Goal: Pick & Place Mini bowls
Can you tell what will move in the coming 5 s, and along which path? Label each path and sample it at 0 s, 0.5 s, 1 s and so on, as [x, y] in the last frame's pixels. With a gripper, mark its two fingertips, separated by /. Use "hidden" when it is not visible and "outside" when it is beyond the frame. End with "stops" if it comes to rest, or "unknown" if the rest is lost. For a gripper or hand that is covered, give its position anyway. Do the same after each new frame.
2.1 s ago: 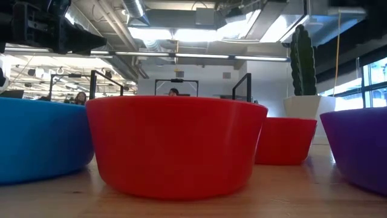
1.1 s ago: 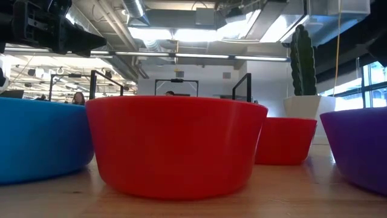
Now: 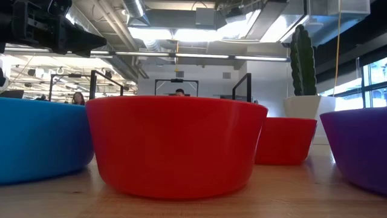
purple mini bowl: hidden hidden hidden [205, 42] [205, 92] [207, 98] hidden hidden hidden hidden hidden
robot's right gripper: outside outside outside [205, 46]/[205, 46] [203, 90]/[203, 89] [205, 100]/[205, 100] [209, 109]/[209, 109] [210, 109]/[210, 107] [207, 93]/[207, 92] [204, 93]/[204, 93] [209, 107]/[209, 107]

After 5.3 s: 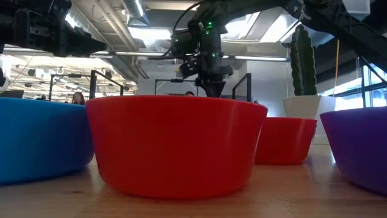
robot's right gripper: [207, 112]/[207, 112] [206, 111]/[205, 111] [205, 110]/[205, 110] [209, 101]/[209, 101] outside outside outside outside outside [299, 15]/[299, 15] [313, 2]/[313, 3]

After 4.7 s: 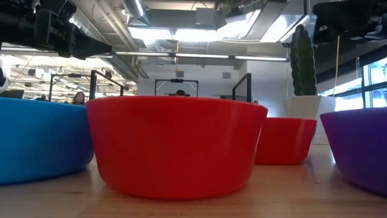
robot's left gripper: [111, 50]/[111, 50] [111, 50]/[111, 50] [111, 50]/[111, 50] [113, 32]/[112, 32] [105, 6]/[105, 6] [105, 64]/[104, 63] [128, 87]/[117, 85] [123, 106]/[108, 108] [120, 124]/[103, 128] [112, 129]/[105, 131] [115, 100]/[115, 100]
robot's right gripper: [309, 6]/[308, 6] [313, 3]/[313, 3] [316, 1]/[315, 1] [320, 4]/[319, 4] [320, 4]/[318, 5] [320, 5]/[319, 6] [320, 8]/[319, 8] [321, 9]/[319, 9] [320, 9]/[319, 9] [320, 10]/[318, 10] [319, 12]/[318, 13]

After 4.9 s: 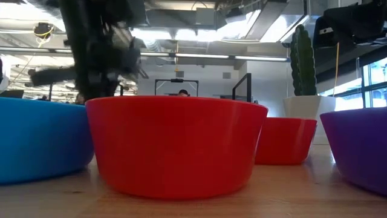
blue mini bowl: hidden [127, 32] [121, 35] [136, 43] [141, 85] [141, 97] [140, 101] [139, 103] [139, 103] hidden hidden
robot's left gripper: [109, 116]/[109, 116] [113, 31]/[113, 31] [108, 24]/[108, 24] [139, 46]/[139, 46] [142, 85]/[142, 85] [142, 96]/[142, 96] [140, 100]/[140, 100] [137, 100]/[137, 100] [138, 100]/[138, 101] [138, 94]/[137, 94] [140, 3]/[137, 0]

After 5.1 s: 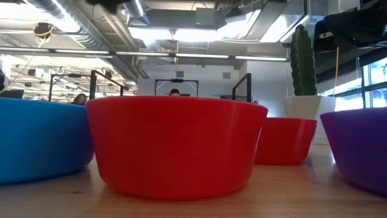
red mini bowl: [278, 140] [278, 140] [278, 140] [278, 140] [278, 140] [284, 140] [280, 140] [271, 103] [286, 41] [299, 35] [251, 47]
purple mini bowl: [362, 148] [362, 148] [362, 148] [362, 148] [362, 148] [368, 148] stops
robot's left gripper: outside [104, 15]/[104, 14] [104, 22]/[103, 22] [104, 30]/[104, 30] [104, 31]/[104, 31] stops
robot's right gripper: [320, 16]/[319, 17] [320, 16]/[319, 17] [285, 23]/[284, 24] [242, 62]/[239, 63] [221, 93]/[208, 93] [233, 138]/[221, 137] [228, 143]/[220, 142] [216, 114]/[216, 114] [246, 31]/[246, 31] [286, 37]/[286, 37] [263, 45]/[263, 46]

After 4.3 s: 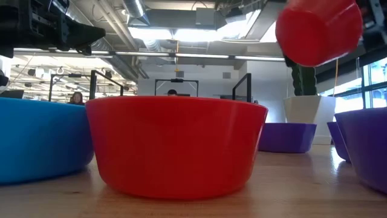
red mini bowl: [319, 30] [270, 42] [222, 54] [181, 68] [173, 96] [173, 101] hidden hidden hidden hidden hidden
robot's right gripper: [277, 36]/[276, 36] [277, 47]/[277, 47] [221, 38]/[221, 38] [176, 72]/[176, 72] [173, 96]/[174, 96] [173, 101]/[173, 101] [172, 100]/[174, 100] [173, 86]/[176, 86] [177, 90]/[177, 90] [174, 97]/[175, 97] [176, 88]/[176, 88]

